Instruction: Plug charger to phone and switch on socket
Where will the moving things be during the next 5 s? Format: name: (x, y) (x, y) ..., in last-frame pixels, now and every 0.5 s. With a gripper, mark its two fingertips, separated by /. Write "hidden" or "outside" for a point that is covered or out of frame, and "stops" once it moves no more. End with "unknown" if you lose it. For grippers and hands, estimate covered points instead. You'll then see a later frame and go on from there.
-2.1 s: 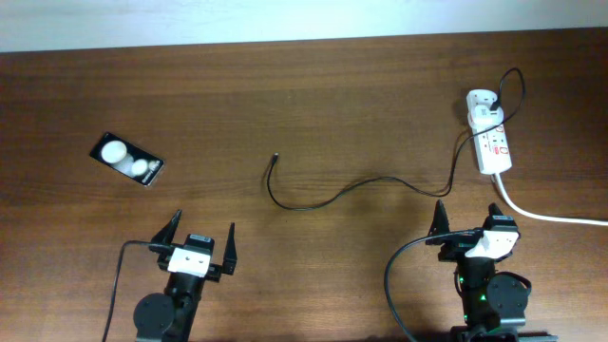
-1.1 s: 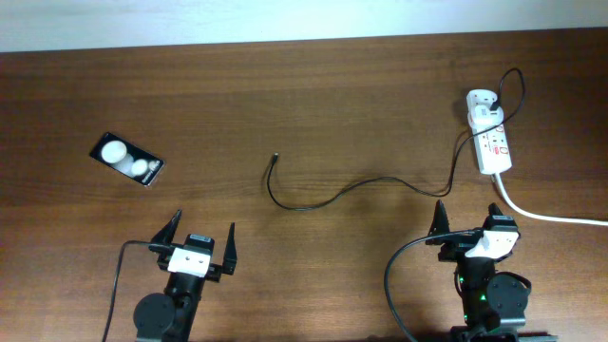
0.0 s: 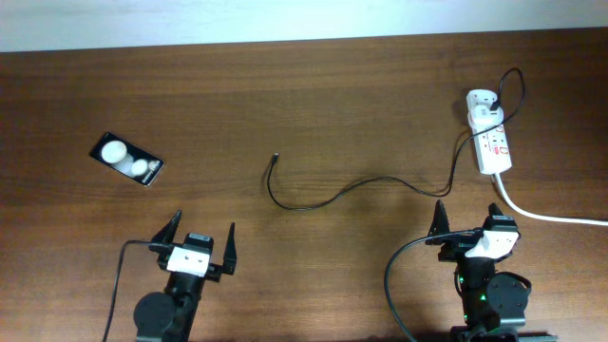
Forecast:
black smartphone: (126, 159) (126, 159) (126, 159) (126, 159) (126, 159) (126, 159) (126, 159) (141, 158) (222, 147) (242, 150) (244, 142)
robot's left gripper: (181, 212)/(231, 223) (171, 161)/(225, 174) (189, 106)/(237, 119) (94, 89)/(142, 67) (100, 153)/(135, 123) (117, 177)/(146, 147) (119, 177)/(143, 152) (132, 170)/(157, 150) (218, 154)/(248, 149) (230, 157)/(259, 152) (232, 147)/(262, 142)

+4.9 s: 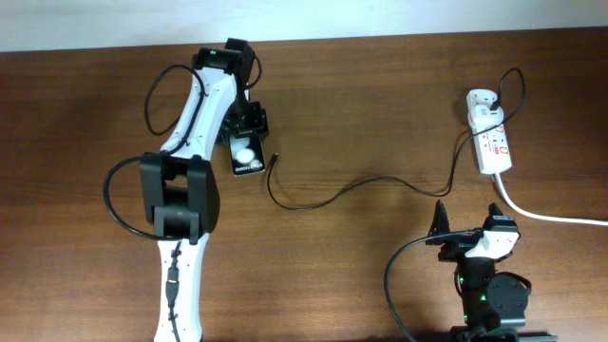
black smartphone: (244, 143) (244, 140) (247, 112) (270, 117) (274, 143) (281, 155) (289, 167) (301, 160) (292, 132) (263, 107) (230, 90)
robot's left gripper: (231, 145)/(261, 140) (231, 142)/(262, 138) (233, 111)/(267, 107) (256, 113)/(290, 113) (261, 140)/(294, 141) (267, 164)/(299, 165) (274, 167)/(306, 169) (299, 174)/(329, 162) (292, 150)/(310, 120) (247, 105)/(244, 66) (230, 106)/(226, 68)

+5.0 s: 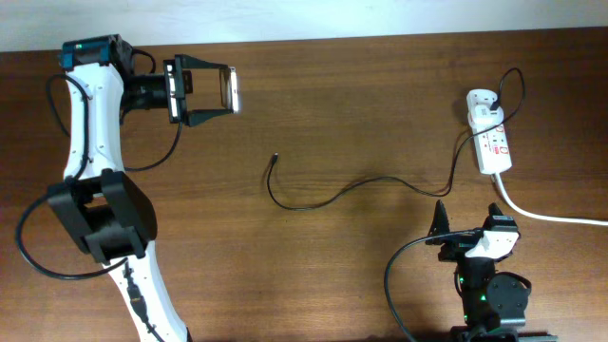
black smartphone: (230, 90) (248, 98) (265, 106) (264, 105) (257, 104) (252, 113) (252, 129) (260, 136) (273, 137) (285, 138) (296, 140)
robot's left gripper: (230, 106)/(226, 68) (256, 118)/(259, 80) (264, 121)/(269, 83) (264, 121)/(269, 83) (252, 117)/(254, 79) (246, 128)/(253, 92) (254, 149)/(271, 119) (232, 159)/(257, 137) (243, 158)/(270, 138) (258, 146)/(282, 125) (288, 152)/(311, 128)
robot's right gripper: (440, 202)/(490, 205) (440, 202)/(490, 205) (440, 202)/(491, 205) (440, 202)/(490, 205) (440, 202)/(491, 205) (440, 202)/(491, 205) (440, 202)/(490, 205) (402, 217)/(442, 208) (378, 195)/(405, 188) (365, 173)/(383, 167) (340, 161)/(369, 166)

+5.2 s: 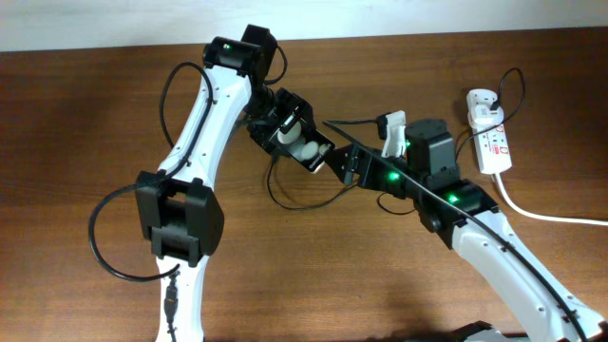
black smartphone: (300, 141) (310, 146) (316, 150) (316, 159) (337, 156) (424, 136) (395, 112) (361, 83) (348, 84) (345, 83) (349, 77)
robot's left gripper: (291, 154)/(313, 128) (307, 160)/(329, 134) (312, 161)/(333, 133) (314, 159)/(333, 134) (318, 146)/(322, 142) (321, 134)/(330, 131) (323, 110)/(328, 101) (323, 98)/(325, 85) (325, 94)/(326, 79) (331, 89)/(336, 76) (348, 75)/(355, 66)
robot's right gripper: (328, 157)/(355, 163) (324, 153)/(349, 160) (322, 159)/(333, 162) (325, 157)/(327, 157) (346, 154)/(346, 154) (434, 142)/(435, 142) (428, 114)/(428, 115) (378, 91)/(379, 91) (365, 91)/(365, 91) (353, 93)/(353, 94) (358, 89)/(358, 90)

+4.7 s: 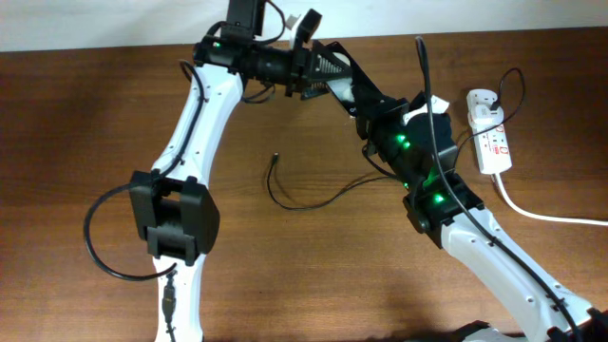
black smartphone: (348, 81) (351, 75) (356, 68) (317, 54) (265, 95) (206, 111) (160, 115) (147, 116) (142, 117) (147, 116) (150, 116)
robot's left gripper: (344, 84)/(351, 71) (349, 57)/(356, 47) (361, 49)/(362, 47) (319, 33)/(320, 32) (282, 79)/(282, 79) (202, 90)/(202, 90) (166, 93)/(166, 92) (142, 96)/(142, 95) (142, 96)/(142, 95) (148, 95)/(148, 94) (153, 94)/(153, 94)
robot's right gripper: (356, 91)/(356, 91) (359, 87)/(359, 88) (364, 82)/(364, 83) (360, 91)/(361, 111) (351, 147)/(372, 163) (342, 178)/(371, 185) (333, 193)/(361, 198) (293, 162)/(324, 163) (269, 156)/(293, 159) (263, 159)/(284, 163) (262, 160)/(280, 164)

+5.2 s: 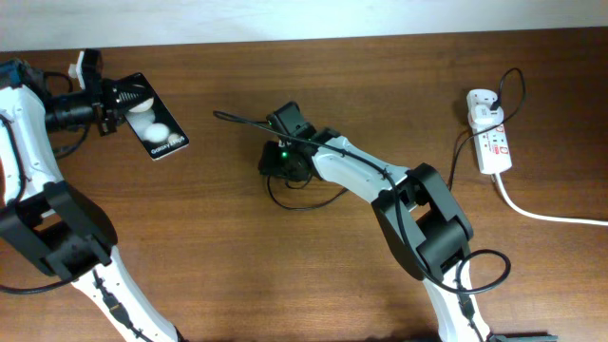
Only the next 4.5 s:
black smartphone: (151, 116) (151, 116) (164, 119) (196, 126) (214, 132) (239, 128) (250, 116) (252, 109) stops
black charger cable: (407, 183) (407, 183) (408, 184) (419, 184) (443, 183) (445, 186) (447, 188) (441, 189) (417, 186) (404, 184)
robot's left gripper: (153, 94)/(153, 94) (153, 95)/(153, 94) (163, 97)/(163, 96) (209, 111)/(210, 110) (222, 112)/(223, 112) (257, 112)/(258, 112) (262, 90)/(262, 89) (262, 84)/(261, 84) stops
robot's right gripper: (261, 166)/(278, 170) (263, 166)/(273, 168) (267, 168)/(271, 169) (286, 183)/(286, 183) (337, 135)/(337, 135) (347, 182)/(347, 182) (381, 182)/(382, 182) (346, 193)/(347, 193) (291, 193)/(291, 192) (285, 185)/(285, 185)

